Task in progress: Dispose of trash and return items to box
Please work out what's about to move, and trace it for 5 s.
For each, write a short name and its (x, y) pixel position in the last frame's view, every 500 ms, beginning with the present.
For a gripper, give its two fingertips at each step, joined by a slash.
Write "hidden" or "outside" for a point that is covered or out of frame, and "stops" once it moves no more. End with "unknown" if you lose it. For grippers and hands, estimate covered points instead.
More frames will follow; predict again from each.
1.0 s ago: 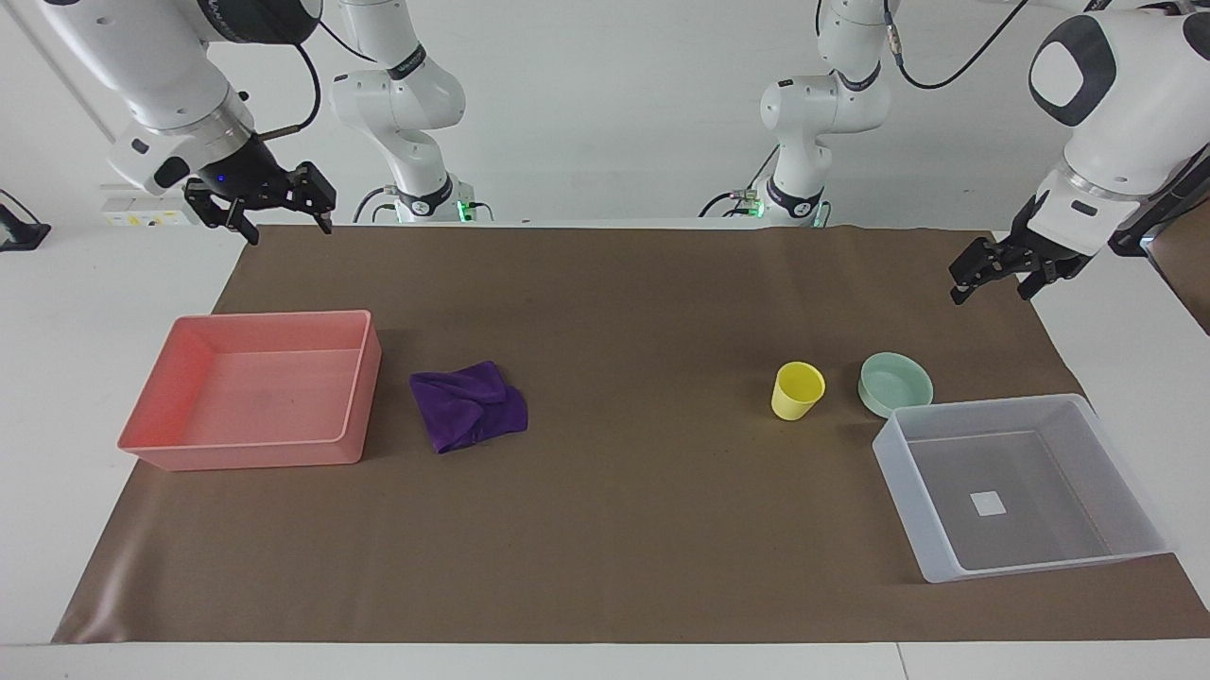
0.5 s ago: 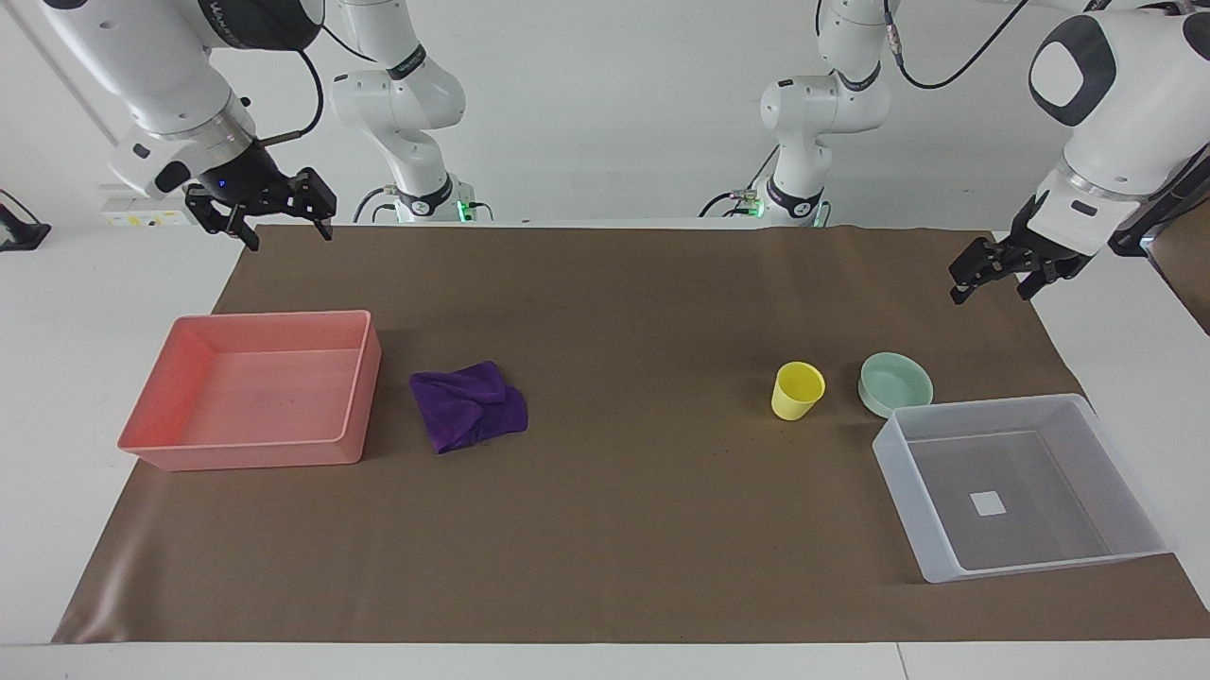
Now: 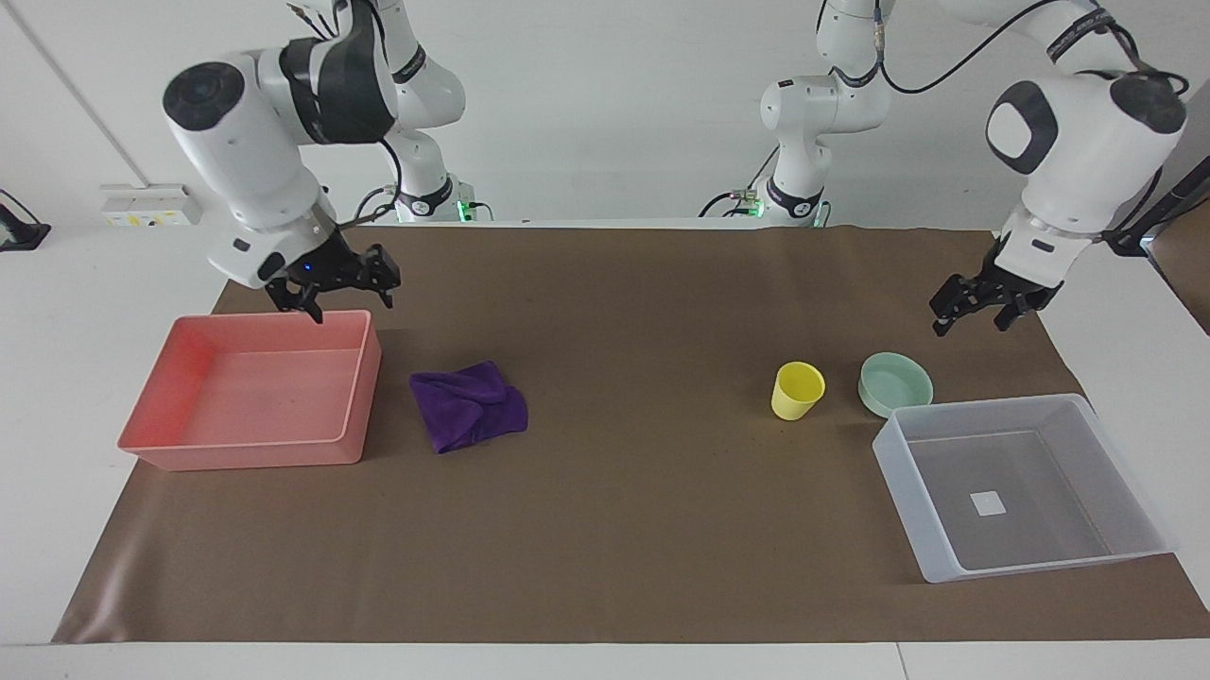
purple cloth: (467, 406) (467, 406) (471, 407) (466, 407) (400, 369) (316, 301) (260, 315) (278, 356) (293, 383) stops
pale green bowl: (894, 383) (894, 383) (900, 381) (950, 372) (995, 430) (1004, 483) (996, 495) stops
yellow cup: (798, 389) (798, 389) (798, 389) (798, 389) (798, 389) (798, 389) (798, 389) (798, 389) (798, 389) (799, 382) (868, 383)
robot's left gripper: (943, 333)/(999, 327) (903, 390)/(949, 383) (914, 401)/(926, 398) (985, 349)/(986, 349) (1034, 425)/(1035, 424) (1033, 475)/(1034, 475) (1019, 483)/(1040, 474) (922, 353)/(974, 345) (804, 370)/(850, 363) (814, 383)/(825, 381) (864, 341)/(865, 341)
robot's right gripper: (322, 319)/(386, 306) (401, 408)/(457, 392) (426, 423)/(459, 412) (432, 417)/(434, 416) (381, 348)/(383, 348) (275, 248)/(278, 247) (221, 275)/(224, 275) (255, 333)/(259, 333) (257, 348)/(296, 343) (281, 324)/(337, 317) (259, 258)/(325, 251)

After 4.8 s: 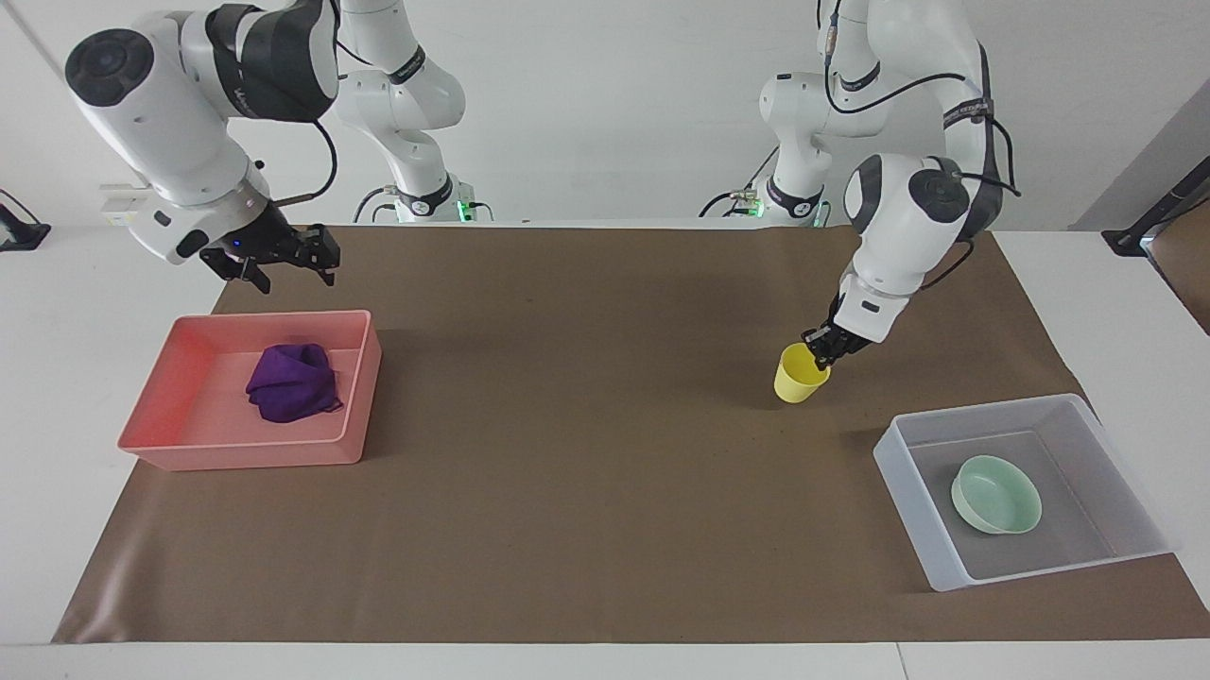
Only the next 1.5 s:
yellow cup: (802, 372) (985, 403) (1029, 486) (1008, 491)
robot's left gripper: (823, 366)/(825, 365) (1006, 380)/(1007, 379) (1049, 475)/(1050, 474) (1017, 457)/(1044, 444)
robot's right gripper: (267, 283)/(327, 277) (258, 231)/(328, 223) stops

